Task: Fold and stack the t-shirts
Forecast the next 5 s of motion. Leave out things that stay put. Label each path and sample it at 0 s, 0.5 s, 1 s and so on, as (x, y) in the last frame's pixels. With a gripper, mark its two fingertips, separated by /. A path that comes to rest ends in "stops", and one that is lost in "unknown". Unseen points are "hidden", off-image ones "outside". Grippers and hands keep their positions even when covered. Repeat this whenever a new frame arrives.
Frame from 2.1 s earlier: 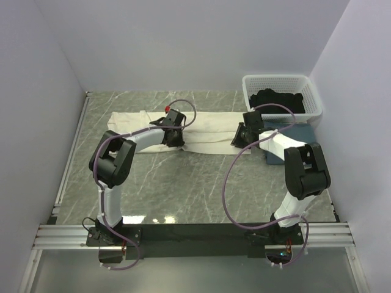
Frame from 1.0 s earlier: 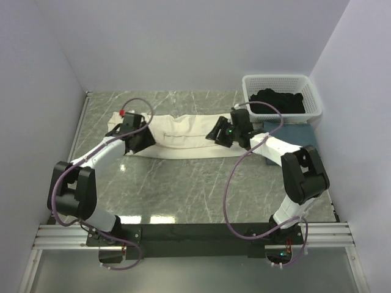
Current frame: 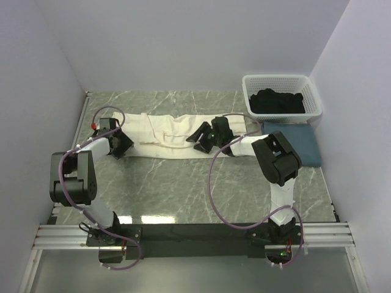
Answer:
robot's left gripper: (125, 154)/(133, 145) (125, 153)/(133, 145) (124, 152)/(132, 143) (135, 140)/(143, 133) (140, 143)/(145, 138) (146, 130)/(146, 130) (147, 122)/(147, 122) (150, 121)/(151, 120) (167, 126)/(171, 125) (145, 118)/(153, 113) (148, 117)/(155, 113)
robot's right gripper: (187, 140)/(194, 147) (190, 126)/(197, 133) (201, 124)/(210, 128) (212, 136)/(223, 139) (216, 139)/(227, 141) (218, 138)/(229, 140) (218, 138)/(228, 140) (219, 143)/(230, 145) (219, 143)/(230, 145) (221, 142)/(231, 145) (223, 145)/(233, 148)

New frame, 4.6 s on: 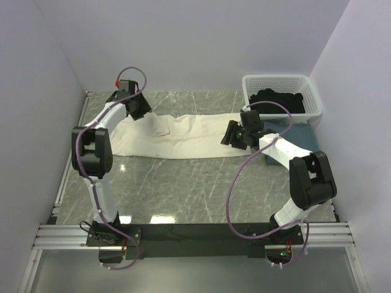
robot's left gripper: (145, 115)/(152, 110) (149, 118)/(155, 114) (155, 119)/(155, 118) (144, 122)/(144, 122) (141, 144)/(145, 139) (131, 126)/(139, 116) (131, 138)/(139, 129) (130, 140)/(137, 131) (131, 140)/(135, 134) (131, 136)/(131, 136) (126, 140)/(127, 139)
robot's right gripper: (222, 142)/(232, 145) (223, 146)/(234, 149) (225, 149)/(235, 152) stops

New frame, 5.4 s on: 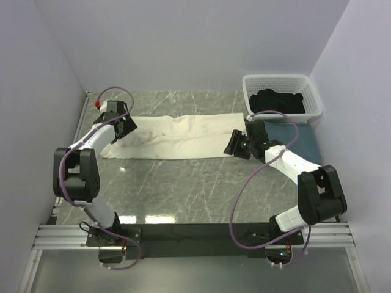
cream t-shirt: (178, 137) (178, 137) (178, 137) (178, 137) (178, 137) (178, 137) (178, 137) (178, 137) (179, 140) (182, 145) (184, 151)
robot's left gripper: (117, 138)/(132, 128) (138, 127)/(149, 122) (149, 128)/(152, 127) (151, 129)/(151, 129) (158, 144)/(159, 144) (143, 149)/(155, 145) (130, 132)/(140, 126) (115, 144)/(123, 136) (114, 154)/(120, 146) (112, 169)/(119, 159) (127, 148)/(136, 142)
robot's right gripper: (224, 151)/(234, 154) (224, 152)/(234, 154) (225, 152)/(235, 155) (225, 153)/(235, 156) (224, 154)/(233, 156) (223, 156)/(231, 158) (210, 147)/(218, 150) (205, 143)/(213, 146) (216, 147)/(223, 152) (225, 164)/(233, 169) (189, 145)/(196, 148)

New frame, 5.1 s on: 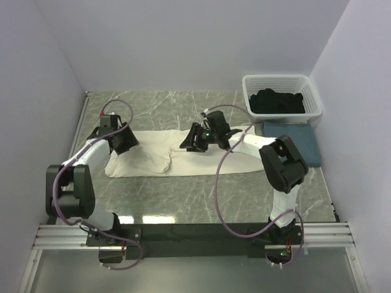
cream t-shirt: (185, 153) (185, 153) (185, 153) (185, 153) (185, 153) (185, 153) (185, 153) (182, 152) (176, 152) (170, 152) (166, 153)
robot's left gripper: (129, 148)/(139, 142) (132, 148)/(140, 144) (136, 147)/(141, 144) (136, 143)/(136, 143) (135, 140)/(135, 140) (127, 144)/(139, 137) (113, 156)/(128, 142) (127, 170)/(141, 155) (125, 158)/(139, 145) (113, 127)/(127, 116) (111, 122)/(125, 111)
robot's right gripper: (180, 147)/(187, 150) (169, 156)/(174, 158) (165, 156)/(169, 158) (167, 154)/(167, 154) (173, 155)/(173, 155) (175, 154)/(178, 156) (201, 148)/(211, 149) (223, 161)/(233, 162) (219, 166)/(230, 166) (180, 186)/(189, 182) (173, 192)/(182, 186)

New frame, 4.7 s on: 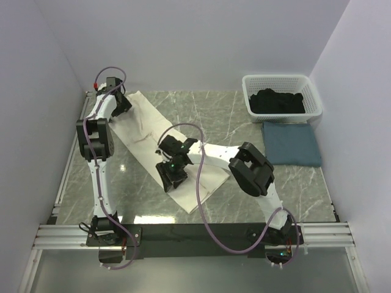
cream t-shirt: (167, 152) (165, 154) (163, 156) (160, 157) (162, 157) (164, 156) (164, 156) (164, 156) (164, 156) (165, 154) (166, 153)
robot's left gripper: (112, 121)/(126, 111) (110, 125)/(124, 113) (132, 125)/(147, 116) (139, 127)/(155, 120) (151, 122)/(167, 116) (138, 109)/(156, 99) (141, 186)/(158, 176) (144, 217)/(160, 207) (143, 220)/(156, 213) (152, 217)/(156, 215) (159, 224)/(159, 224)
robot's right gripper: (165, 192)/(174, 188) (185, 175)/(194, 171) (198, 183)/(206, 179) (188, 193)/(195, 188) (178, 203)/(185, 197) (195, 173)/(205, 169) (208, 193)/(217, 190) (204, 199)/(213, 196) (202, 202)/(211, 199) (201, 202)/(203, 202) (214, 212)/(214, 212)

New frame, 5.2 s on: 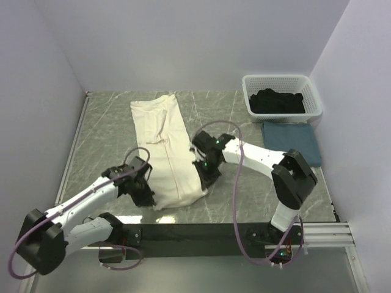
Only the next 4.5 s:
cream t-shirt: (167, 152) (165, 146) (164, 140) stops
robot's left gripper: (155, 204)/(155, 204) (141, 162)/(141, 162) (140, 152)/(140, 152) (141, 150)/(141, 150) (140, 145)/(140, 145) (138, 148)/(142, 146) (128, 144)/(144, 134) (139, 156)/(146, 151) (157, 165)/(165, 162) (160, 163)/(168, 160)
robot's right gripper: (204, 190)/(204, 190) (189, 151)/(189, 151) (189, 141)/(189, 141) (187, 139)/(187, 139) (188, 138)/(188, 138) (187, 139)/(190, 138) (186, 134)/(193, 133) (184, 143)/(188, 142) (176, 149)/(179, 148) (177, 122)/(181, 122)

